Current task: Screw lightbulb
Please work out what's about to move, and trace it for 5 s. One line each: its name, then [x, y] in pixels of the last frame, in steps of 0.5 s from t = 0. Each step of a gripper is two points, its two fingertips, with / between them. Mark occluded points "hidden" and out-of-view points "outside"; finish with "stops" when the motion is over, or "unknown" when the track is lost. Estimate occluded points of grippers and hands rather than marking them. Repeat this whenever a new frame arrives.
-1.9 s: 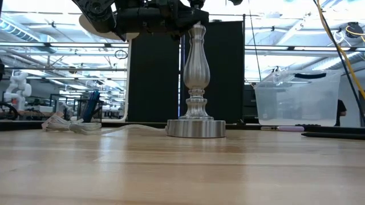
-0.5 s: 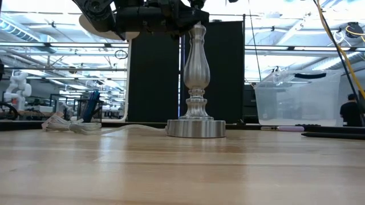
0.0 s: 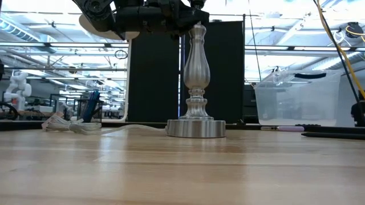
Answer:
robot's left gripper: [207, 36]/[208, 33] [207, 33]/[207, 30] [207, 30]/[207, 27] [207, 29]/[206, 26] [207, 30]/[206, 27] [207, 30]/[206, 27] [207, 31]/[207, 28] [207, 37]/[207, 34] [207, 38]/[207, 35] [207, 36]/[207, 34] [207, 29]/[206, 26]

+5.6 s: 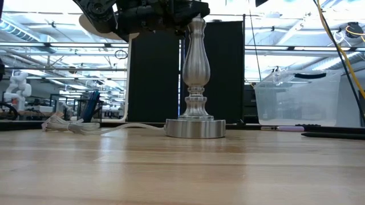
robot's left gripper: [208, 23]/[206, 20] [207, 25]/[206, 21] [207, 28]/[206, 25] [207, 38]/[207, 36] [204, 42]/[206, 40] [204, 42]/[206, 39] [205, 41]/[206, 39] [207, 38]/[208, 35] [208, 33]/[208, 30] [208, 31]/[207, 28] [207, 30]/[206, 27]

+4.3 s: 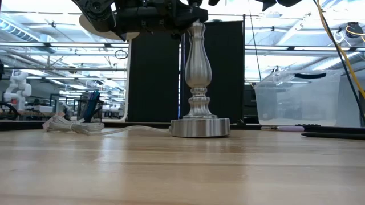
silver metal lamp: [198, 78] [197, 78] [196, 78] [195, 78] [195, 80] [196, 81] [197, 80] [198, 79] [193, 78] [190, 76] [190, 76]
robot's left gripper: [208, 31]/[207, 28] [207, 30]/[206, 27] [207, 31]/[207, 28] [208, 33]/[207, 30] [205, 42]/[206, 40] [202, 46]/[203, 44] [203, 45]/[204, 44] [207, 34]/[207, 31] [206, 31]/[205, 27] [203, 20]/[200, 16] [206, 23]/[203, 17]

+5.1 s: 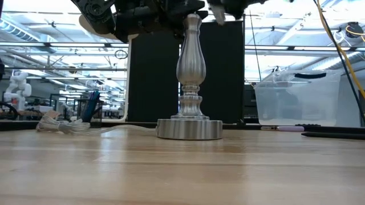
white lightbulb: [215, 3] [227, 44] [237, 79] [236, 92] [235, 94] [236, 94] [240, 98] [240, 108] [233, 116] [231, 118] [231, 118]
robot's left gripper: [207, 26]/[204, 19] [206, 18]/[203, 10] [197, 9]/outside [198, 11]/outside [198, 24]/[194, 8] [180, 38]/[178, 26] [155, 70]/[154, 61] [137, 91]/[140, 87] [123, 66]/[123, 66] [119, 61]/[119, 61] [107, 57]/[107, 57]
robot's right gripper: outside [223, 40]/[224, 44] [236, 92]/[238, 94] [235, 108]/[238, 110] [231, 104]/[234, 107] [232, 103]/[234, 107] [238, 110]/[240, 114] [241, 119]/[243, 122] [232, 130]/[235, 133] [229, 131]/[232, 134] [230, 132]/[233, 135]

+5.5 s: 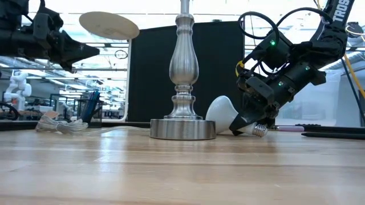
white lightbulb: [230, 118] [231, 118] [231, 118] [231, 118] [231, 118] [221, 116] [213, 115] stops
robot's right gripper: [230, 132]/[233, 135] [230, 132]/[233, 135] [230, 132]/[233, 135] [230, 132]/[233, 135] [230, 132]/[233, 135] [228, 125]/[231, 131] [230, 108]/[231, 115] [242, 53]/[237, 61] [266, 25]/[265, 26] [278, 18]/[278, 18] [280, 41]/[280, 41]

